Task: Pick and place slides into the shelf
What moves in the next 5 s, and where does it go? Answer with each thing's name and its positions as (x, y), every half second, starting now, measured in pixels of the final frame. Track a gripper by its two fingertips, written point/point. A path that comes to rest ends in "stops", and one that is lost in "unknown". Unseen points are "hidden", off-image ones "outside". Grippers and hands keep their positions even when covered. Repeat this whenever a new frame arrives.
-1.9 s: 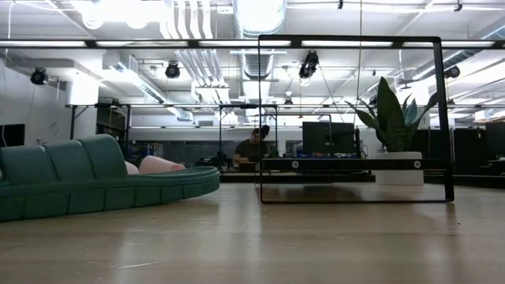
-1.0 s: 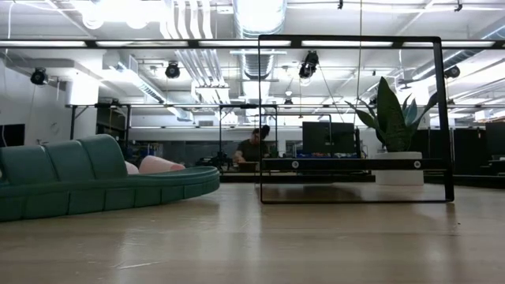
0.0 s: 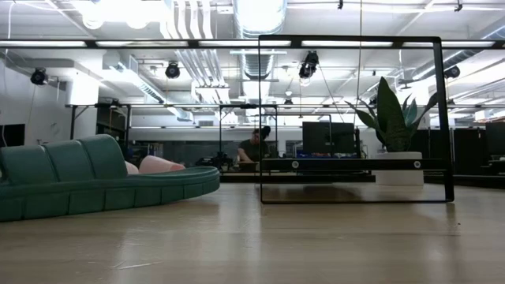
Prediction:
green slide sandal: hidden (268, 17) (276, 66) (294, 119) (290, 130) (287, 140) (285, 148) (283, 152) stops
robot's left gripper: outside (218, 1)/(218, 3) (235, 56)/(234, 57) (253, 93)/(252, 94) (254, 114)/(253, 115) (253, 115)/(249, 124) (247, 124)/(239, 137) (234, 135)/(225, 147) (236, 114)/(229, 126) (234, 120)/(234, 120) (242, 136)/(242, 136)

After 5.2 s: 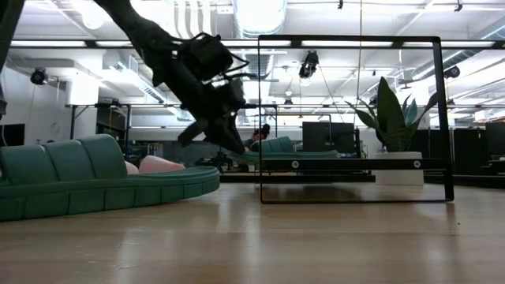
green slide sandal: (95, 180) (95, 180) (95, 180) (95, 180) (95, 180) (95, 180) (95, 180) (95, 180) (95, 180) (90, 179) (89, 133)
black metal shelf: (355, 121) (355, 121) (351, 121) (343, 121) stops
robot's left gripper: (241, 143)/(241, 143) (242, 154)/(242, 154) (243, 150)/(243, 150) (240, 151)/(240, 151) (231, 155)/(230, 156) (212, 120)/(205, 122) (179, 79)/(171, 63) (134, 96)/(113, 75) (102, 125)/(69, 101) (77, 153)/(50, 135) (68, 102)/(68, 102)

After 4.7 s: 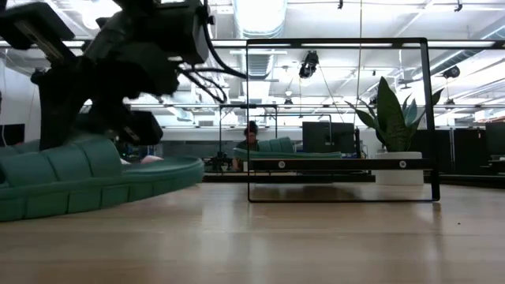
green slide sandal: (87, 177) (90, 104) (137, 24) (128, 14) (130, 6) (125, 2) (122, 2) (123, 2) (135, 1) (187, 1) (238, 2)
robot's left gripper: (61, 134)/(54, 129) (85, 53)/(85, 52) outside outside outside outside outside outside outside outside outside

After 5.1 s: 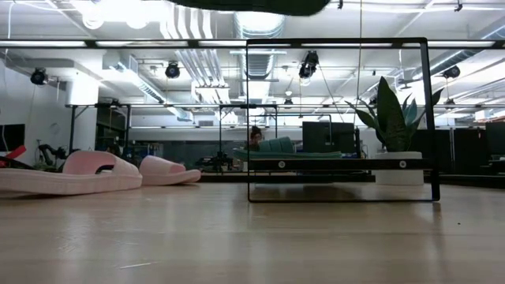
green slide sandal: (249, 2) (269, 11) (289, 20) (292, 21) (290, 16) (265, 8) (282, 6) (264, 2) (267, 0) (284, 1) (319, 11)
robot's left gripper: outside outside outside outside/(237, 1) outside outside outside outside outside outside outside
robot's right gripper: outside (338, 21)/(337, 19) (352, 35)/(352, 32) (343, 22)/(343, 20) (343, 18)/(342, 16) outside outside outside outside outside outside

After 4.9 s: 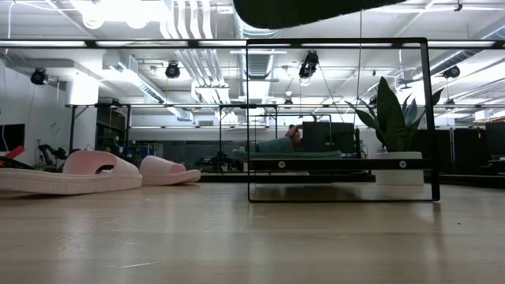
green slide sandal: (317, 3) (324, 43) (306, 95) (300, 122) (303, 139) (303, 144) stops
robot's left gripper: outside outside outside outside (169, 5)/outside (169, 12)/(143, 3) (170, 14)/(145, 6) (173, 13)/(148, 4) (175, 11)/(150, 3) (173, 20)/(149, 12) (173, 22)/(149, 15)
robot's right gripper: outside (295, 26)/(295, 26) (281, 77)/(281, 77) (271, 104)/(271, 104) (281, 124)/(280, 124) (286, 123)/(277, 116) (297, 115)/(287, 107) (308, 86)/(305, 88) (313, 105)/(311, 106) (299, 124)/(292, 121) (298, 135)/(292, 132)

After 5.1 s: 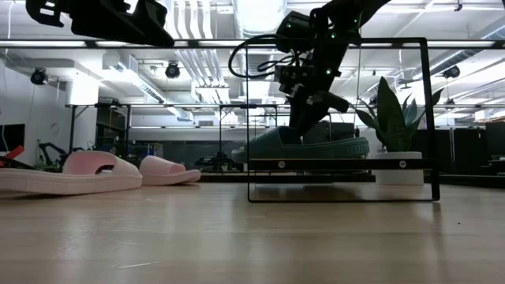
robot's left gripper: (174, 25)/(150, 19) (174, 33)/(150, 28) (170, 39)/(145, 34) (170, 39)/(145, 34) (170, 39)/(145, 34) (170, 39)/(145, 34) (172, 36)/(148, 31) (185, 16)/(163, 8) (191, 23)/(180, 17) (142, 86)/(135, 88) (111, 126)/(101, 135)
robot's right gripper: (295, 135)/(290, 132) (293, 134)/(293, 134) (285, 129)/(285, 129) (285, 130)/(285, 130) (285, 134)/(285, 134) (289, 136)/(284, 132) (306, 120)/(303, 116) (311, 44)/(308, 47) outside/(328, 0) (333, 32)/(328, 35) (332, 28)/(327, 31)

